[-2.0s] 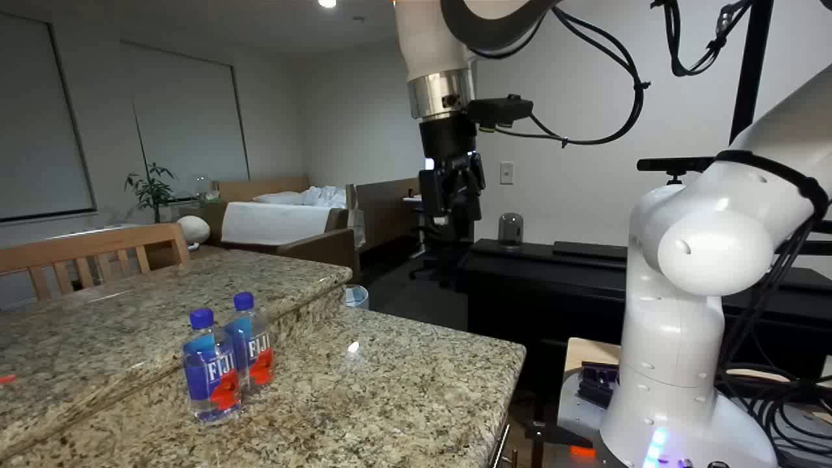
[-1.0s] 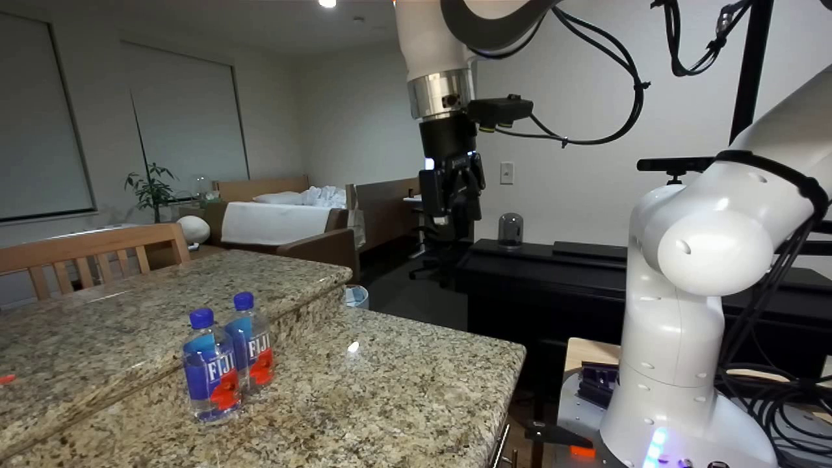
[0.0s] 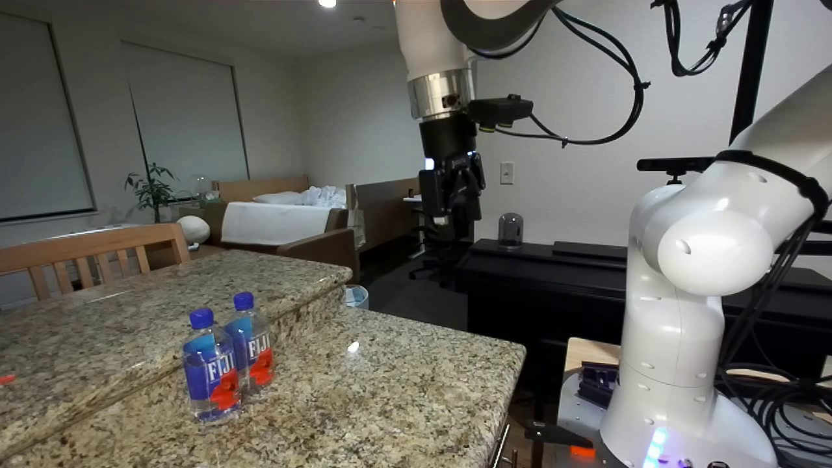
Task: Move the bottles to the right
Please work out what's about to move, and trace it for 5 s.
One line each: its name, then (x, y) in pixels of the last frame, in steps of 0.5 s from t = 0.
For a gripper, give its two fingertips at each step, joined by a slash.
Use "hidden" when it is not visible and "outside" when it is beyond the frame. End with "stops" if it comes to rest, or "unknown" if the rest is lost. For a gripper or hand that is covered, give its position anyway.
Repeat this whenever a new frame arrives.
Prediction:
gripper: (474, 220)/(449, 239) (474, 220)/(449, 239) (461, 218)/(434, 235) (414, 246)/(381, 259) (356, 284)/(319, 306) (347, 286)/(309, 307) (277, 293)/(237, 312) (172, 356)/(152, 368) (151, 370)/(146, 373) (143, 369)/(137, 372) (136, 376)/(129, 379)

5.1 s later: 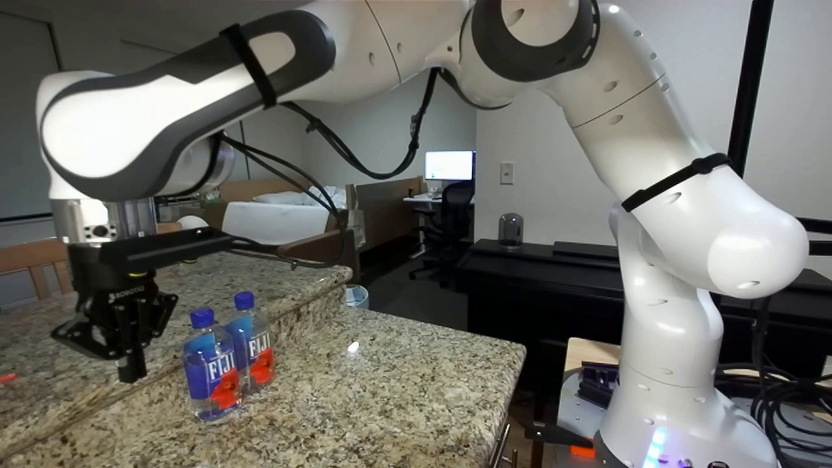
gripper: (137, 376)/(130, 380) (160, 384)/(153, 388) (177, 407)/(171, 411) (169, 419)/(163, 423) (153, 433)/(147, 437) (161, 442)/(155, 446) (169, 441)/(164, 445) (172, 437)/(167, 441) (174, 435)/(169, 439) (172, 438)/(167, 441) (170, 462)/(164, 466)

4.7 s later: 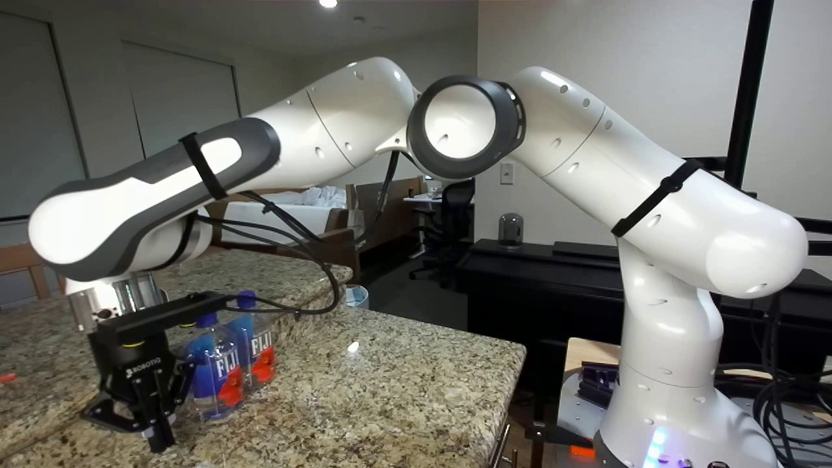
Fiji water bottle with blue cap: (216, 368) (216, 368) (218, 367) (223, 363) (226, 361) (225, 361) (225, 361) (239, 355) (252, 349) stops
Fiji water bottle with blue cap: (252, 343) (252, 343) (254, 342) (260, 338) (264, 336) (264, 335) (264, 335) (273, 332) (282, 328) stops
gripper: (168, 444)/(162, 448) (174, 466)/outside (177, 452)/(172, 456) (186, 441)/(181, 444) (191, 435)/(186, 439) (184, 443)/(179, 446) (186, 451)/(181, 454) (207, 440)/(202, 443) (225, 422)/(220, 425) (211, 437)/(206, 440) (212, 436)/(207, 439)

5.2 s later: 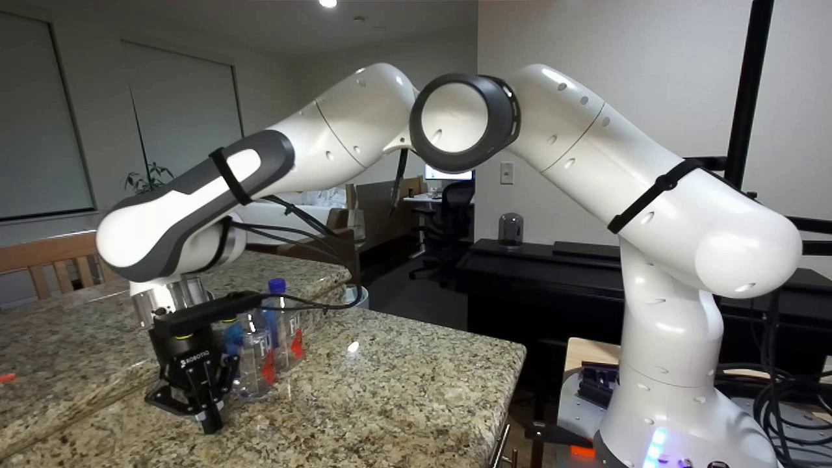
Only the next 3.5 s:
gripper: (218, 429)/(213, 432) (227, 400)/(222, 402) (228, 369)/(224, 371) (214, 348)/(210, 350) (174, 334)/(169, 336) (190, 297)/(185, 299) (280, 268)/(277, 269) (379, 241)/(377, 242)

